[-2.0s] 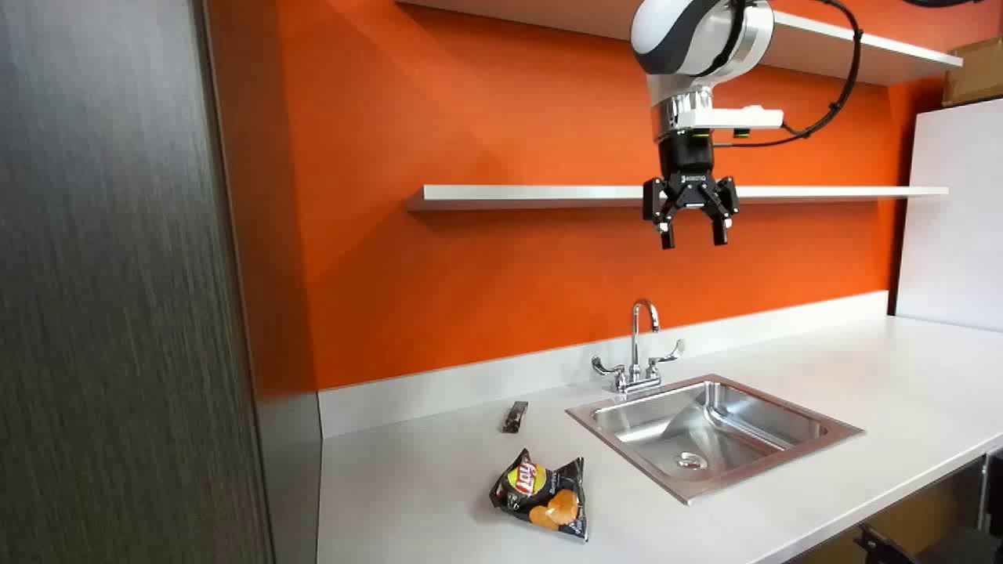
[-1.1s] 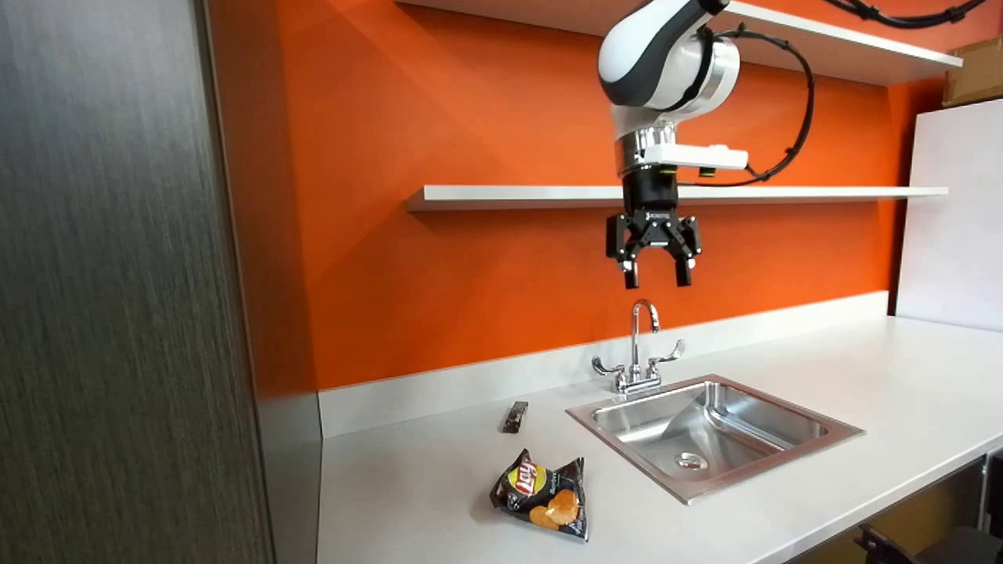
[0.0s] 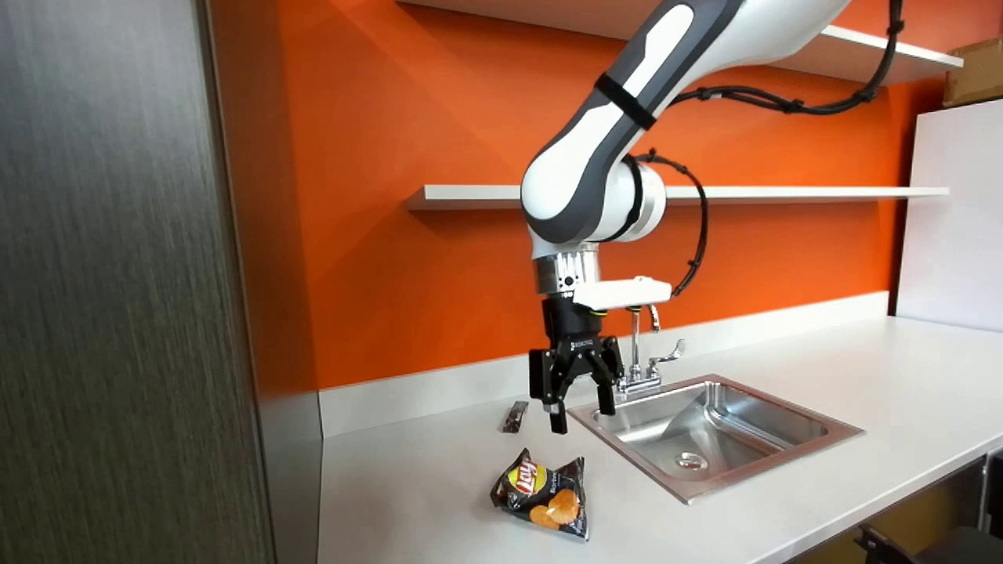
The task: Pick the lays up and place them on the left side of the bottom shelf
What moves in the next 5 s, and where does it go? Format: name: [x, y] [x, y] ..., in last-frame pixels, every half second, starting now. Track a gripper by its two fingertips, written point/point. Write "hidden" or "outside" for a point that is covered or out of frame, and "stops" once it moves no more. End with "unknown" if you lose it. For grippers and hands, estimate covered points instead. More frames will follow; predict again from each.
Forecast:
gripper: [605, 412]/[564, 429] [589, 441]/[549, 460] [571, 449]/[533, 467] [560, 452]/[525, 471] [562, 456]/[530, 475] [561, 462]/[531, 481] [563, 468]/[534, 489] [565, 473]/[537, 495] [562, 484]/[546, 496] [555, 489]/[555, 489] [558, 480]/[558, 480]

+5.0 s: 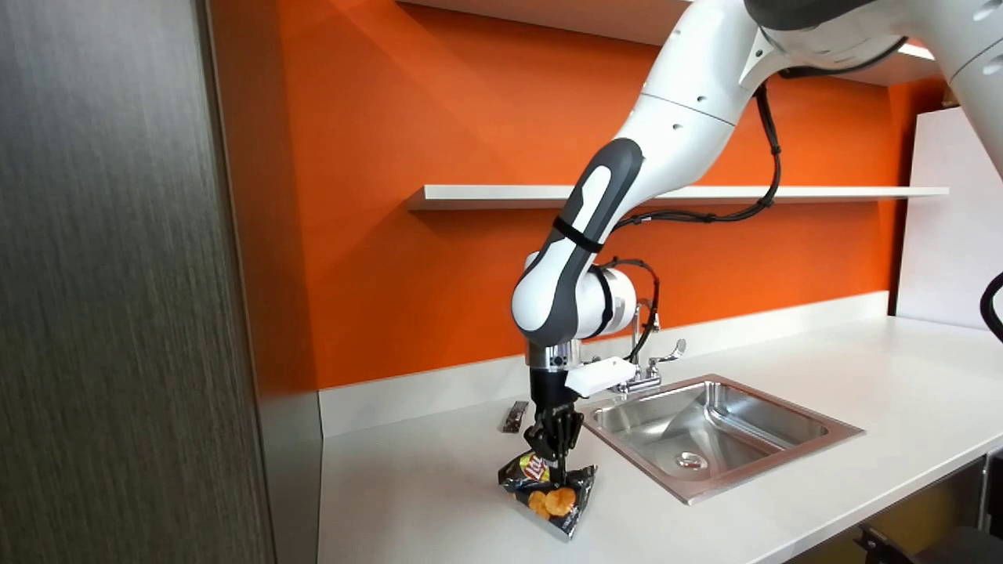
black Lay's chip bag: [549, 489] [541, 452] [547, 410] [562, 349] [571, 289] [557, 225] [533, 180] [520, 167] [511, 165] [503, 163] [504, 169]
gripper: [558, 480]/[558, 480] [549, 446]/[549, 446] [555, 403]/[555, 403] [570, 344]/[569, 344] [581, 280]/[580, 280] [566, 218]/[566, 218] [541, 169]/[540, 169] [514, 155]/[513, 155] [502, 146]/[502, 146] [505, 162]/[505, 162] [513, 170]/[500, 168]

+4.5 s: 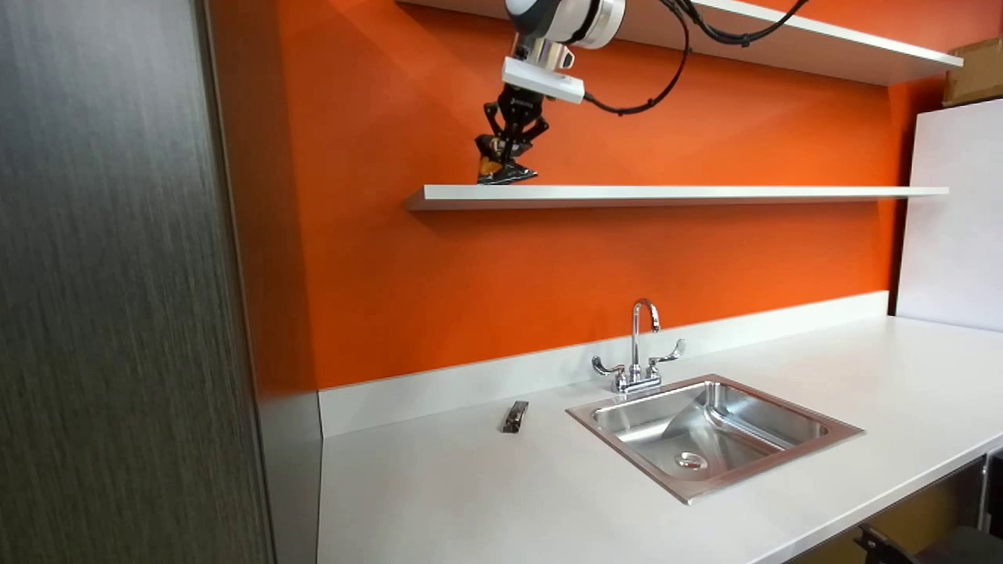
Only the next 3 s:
gripper: [505, 160]/[505, 160] [512, 171]/[501, 169] [523, 155]/[490, 147] [551, 142]/[509, 137] [600, 145]/[551, 148] [625, 191]/[577, 190] [653, 244]/[610, 241]

